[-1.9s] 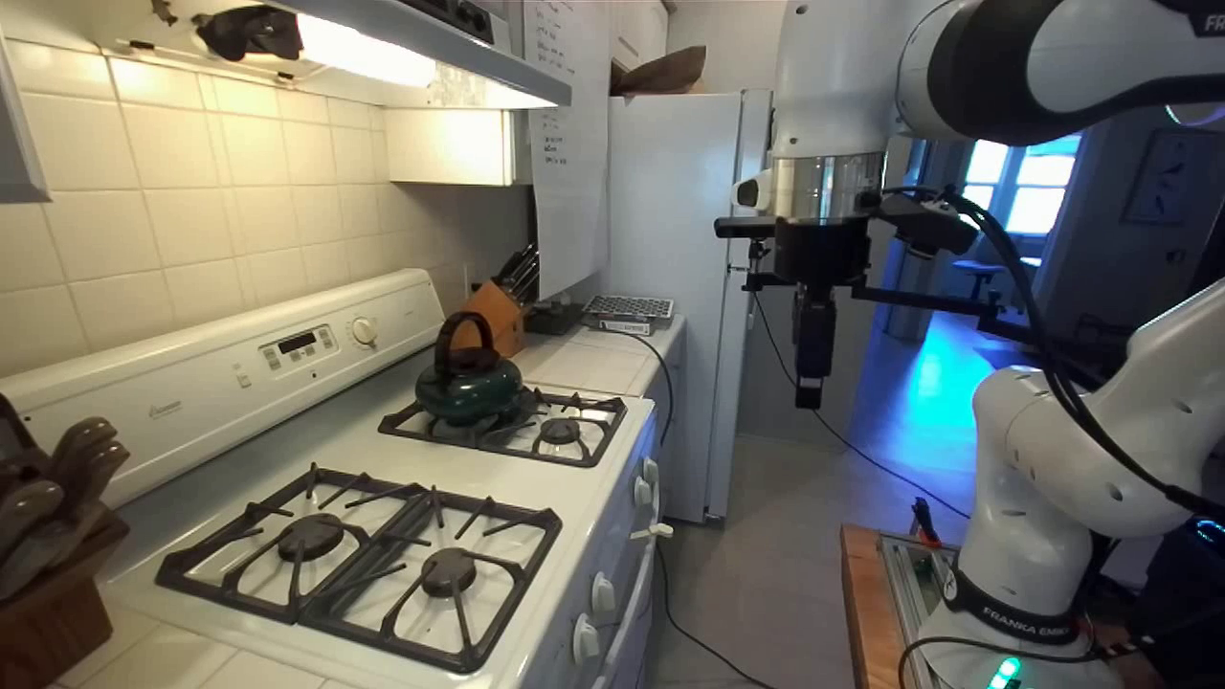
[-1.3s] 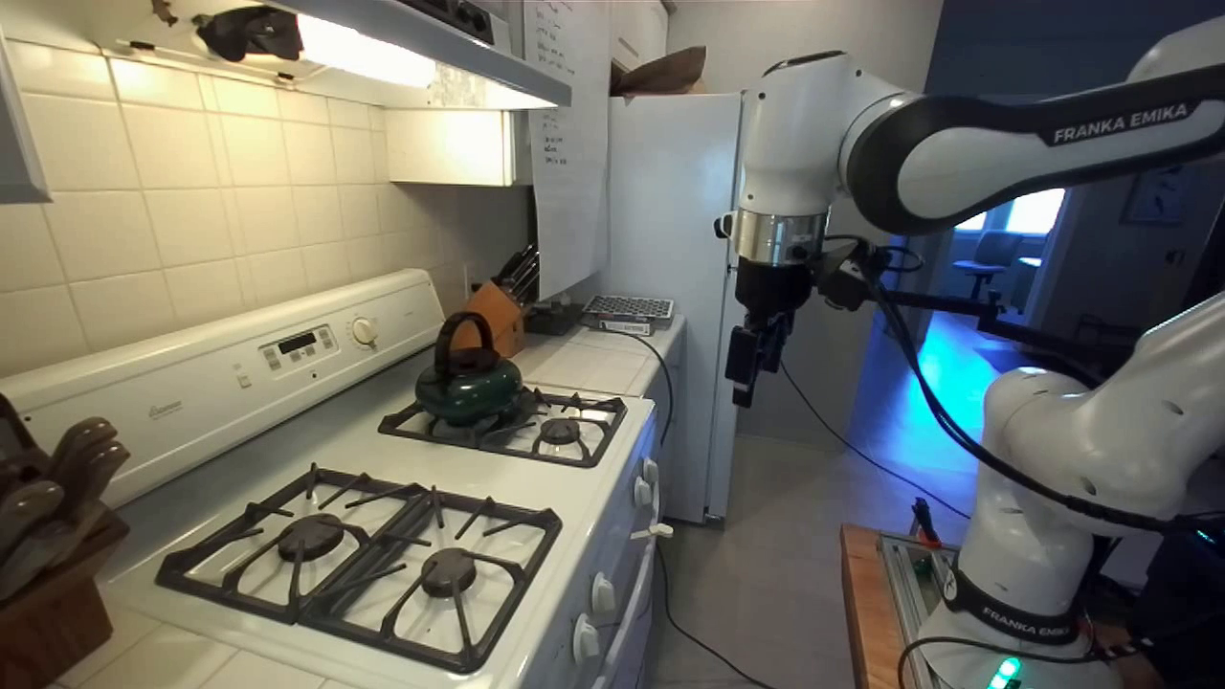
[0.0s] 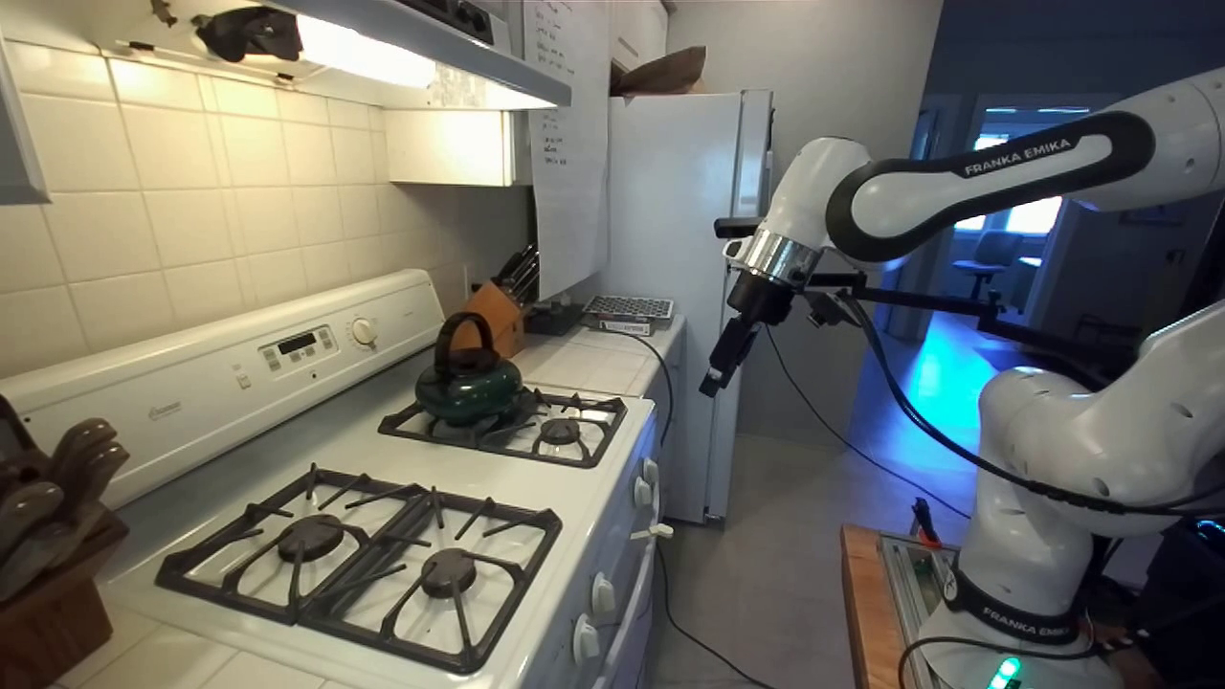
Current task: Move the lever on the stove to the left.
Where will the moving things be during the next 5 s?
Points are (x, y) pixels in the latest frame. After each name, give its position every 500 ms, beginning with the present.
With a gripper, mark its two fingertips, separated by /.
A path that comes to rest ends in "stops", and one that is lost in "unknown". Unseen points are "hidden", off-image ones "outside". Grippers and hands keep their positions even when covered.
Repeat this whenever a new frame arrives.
gripper: (718, 384)/(705, 393) (740, 420)/(726, 425) (756, 447)/(744, 453) (736, 452)/(734, 464) (729, 452)/(729, 466) (736, 457)/(736, 475) (721, 468)/(725, 490) (697, 478)/(702, 500) (679, 490)/(685, 515) (677, 497)/(683, 523) (673, 499)/(676, 527)

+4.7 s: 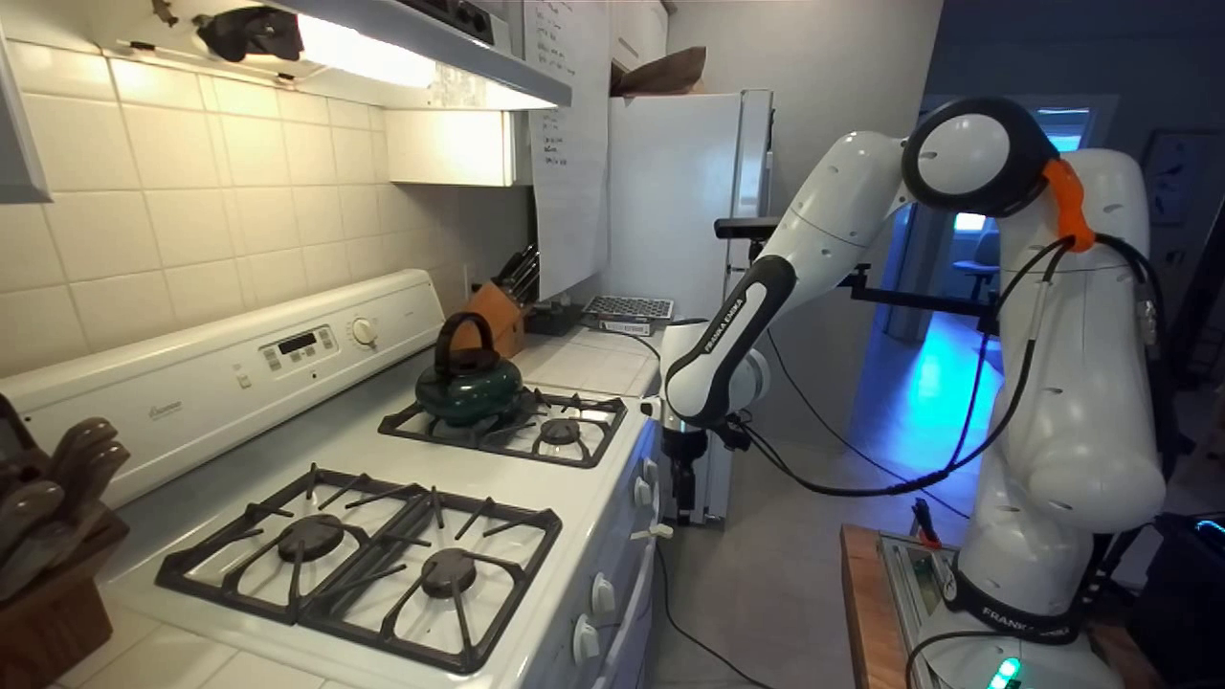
white stove lever: (655, 532) (655, 532) (655, 532) (655, 532) (655, 532) (655, 533) (653, 541) (650, 559) (646, 577) stops
gripper: (678, 496)/(683, 522) (669, 503)/(672, 531) (664, 516)/(665, 546) (661, 530)/(660, 545) (658, 531)/(658, 540) (658, 532)/(658, 541) (658, 541)/(659, 550) (628, 567)/(629, 577) (626, 571)/(626, 581) stops

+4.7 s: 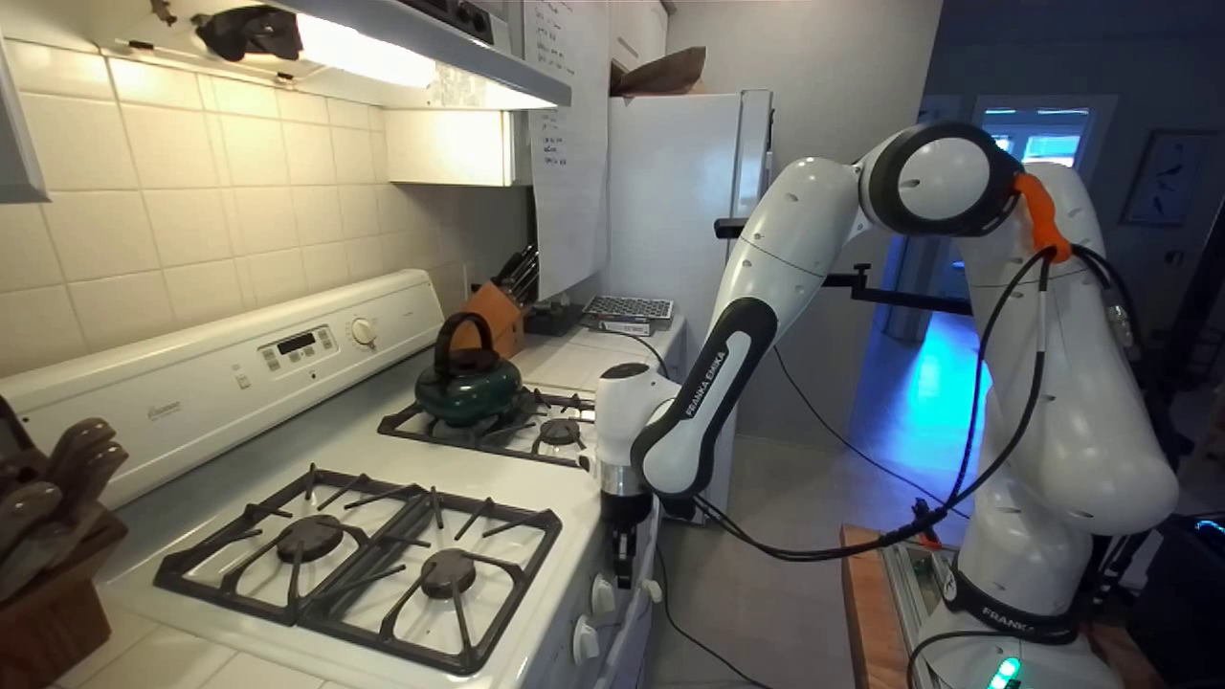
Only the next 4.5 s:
gripper: (625, 574)/(624, 584) (623, 576)/(622, 586) (623, 579)/(621, 593) (622, 569)/(620, 598) (622, 573)/(621, 616) (624, 574)/(617, 620) (645, 558)/(633, 601) (672, 532)/(664, 573) (679, 499)/(676, 534) (687, 497)/(684, 530)

